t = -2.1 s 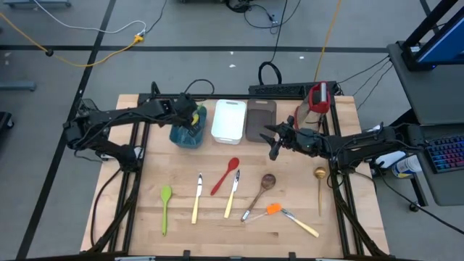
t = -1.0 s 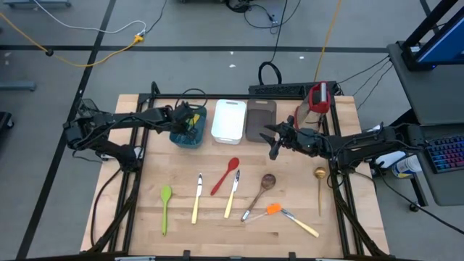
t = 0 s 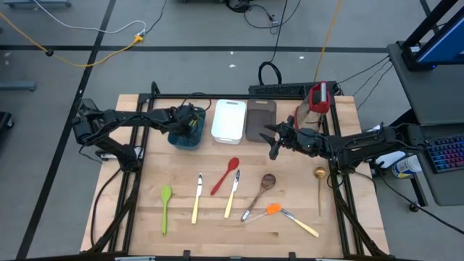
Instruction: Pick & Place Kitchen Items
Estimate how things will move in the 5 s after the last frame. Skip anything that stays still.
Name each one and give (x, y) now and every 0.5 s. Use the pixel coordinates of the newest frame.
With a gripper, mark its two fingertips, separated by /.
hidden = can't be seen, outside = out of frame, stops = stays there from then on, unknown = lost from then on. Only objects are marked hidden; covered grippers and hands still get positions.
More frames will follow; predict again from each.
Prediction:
orange silicone brush: (266, 212) (266, 212) (266, 212) (266, 212) (266, 212) (266, 212) (266, 212) (265, 212) (264, 210) (262, 199) (257, 182)
robot's left gripper: (188, 130)/(189, 131) (187, 129)/(188, 130) (188, 126)/(193, 129) (189, 125)/(195, 128) (189, 125)/(195, 128) (190, 125)/(195, 128) (190, 125)/(195, 128) (190, 124)/(195, 128) (201, 122)/(205, 125) (215, 127)/(218, 131) (227, 137)/(229, 143)
robot's right gripper: (260, 133)/(264, 126) (260, 134)/(264, 127) (258, 152)/(259, 144) (266, 184)/(263, 175) (271, 206)/(268, 197) (275, 213)/(272, 204) (276, 213)/(273, 204) (278, 209)/(275, 204) (269, 207)/(269, 205) (262, 198)/(262, 197) (257, 181)/(256, 180)

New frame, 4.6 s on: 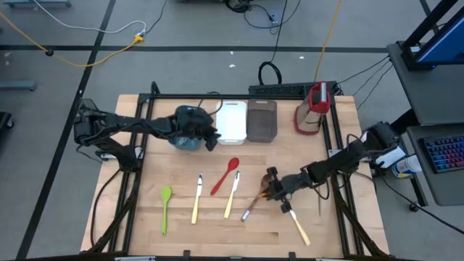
orange silicone brush: (261, 196) (256, 178) (251, 161) (247, 152) (245, 152) (245, 152) (235, 146) (219, 138) (202, 129) (194, 123) (188, 118)
robot's left gripper: (218, 130)/(221, 135) (228, 139)/(230, 145) (231, 146)/(231, 154) (230, 145)/(231, 152) (233, 144)/(233, 152) (233, 146)/(233, 150) (232, 148)/(233, 149) (229, 147)/(229, 147) (216, 140)/(216, 141) (194, 121)/(194, 122) (184, 119)/(185, 120)
robot's right gripper: (261, 195)/(260, 194) (256, 178)/(256, 176) (254, 161)/(254, 159) (250, 153)/(250, 151) stops

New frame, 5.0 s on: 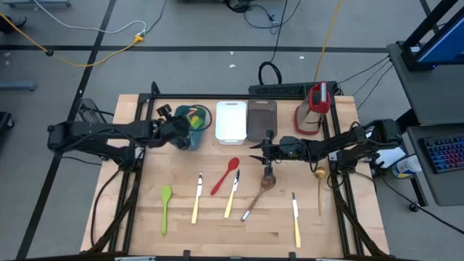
robot's left gripper: (184, 119)/(185, 120) (186, 125)/(187, 126) (184, 128)/(185, 129) (184, 126)/(187, 133) (187, 128)/(190, 136) (197, 124)/(201, 131) (210, 136)/(215, 142) (213, 148)/(218, 153) (222, 166)/(227, 171) (221, 176)/(225, 182) (219, 176)/(221, 178)

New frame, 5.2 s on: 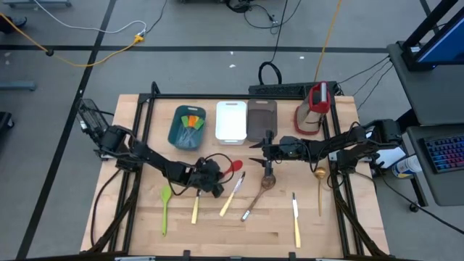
red spoon: (225, 174) (225, 171) (225, 170) (225, 170) (224, 166) (223, 145) (226, 130) (223, 122) (224, 122) (226, 124) (227, 125)
robot's left gripper: (220, 175)/(220, 175) (223, 171)/(223, 171) (219, 170)/(221, 174) (215, 174)/(216, 177) (218, 174)/(219, 175) (220, 147)/(221, 148) (224, 132)/(225, 132) (221, 123)/(222, 123) (228, 121)/(229, 122) stops

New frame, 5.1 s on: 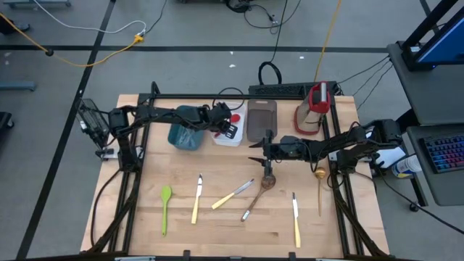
robot's left gripper: (225, 124)/(228, 125) (226, 124)/(229, 127) (229, 122)/(232, 125) (228, 129)/(231, 133) (215, 138)/(218, 142) (205, 140)/(209, 144) (196, 144)/(199, 148) (187, 153)/(190, 157) (175, 167)/(179, 170) (163, 182)/(168, 183) (161, 197)/(166, 198)

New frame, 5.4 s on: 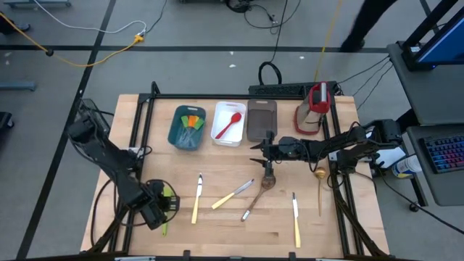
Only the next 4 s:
green spoon: (165, 207) (165, 207) (165, 209) (168, 205) (171, 200) (182, 183) (194, 163) (208, 146) (223, 131)
robot's left gripper: (163, 206)/(168, 206) (162, 208)/(167, 209) (163, 209)/(167, 209) (165, 208)/(166, 208) (172, 201)/(172, 201) (183, 186)/(183, 186) (195, 164)/(195, 164) (209, 140)/(210, 140) (224, 129)/(224, 130)

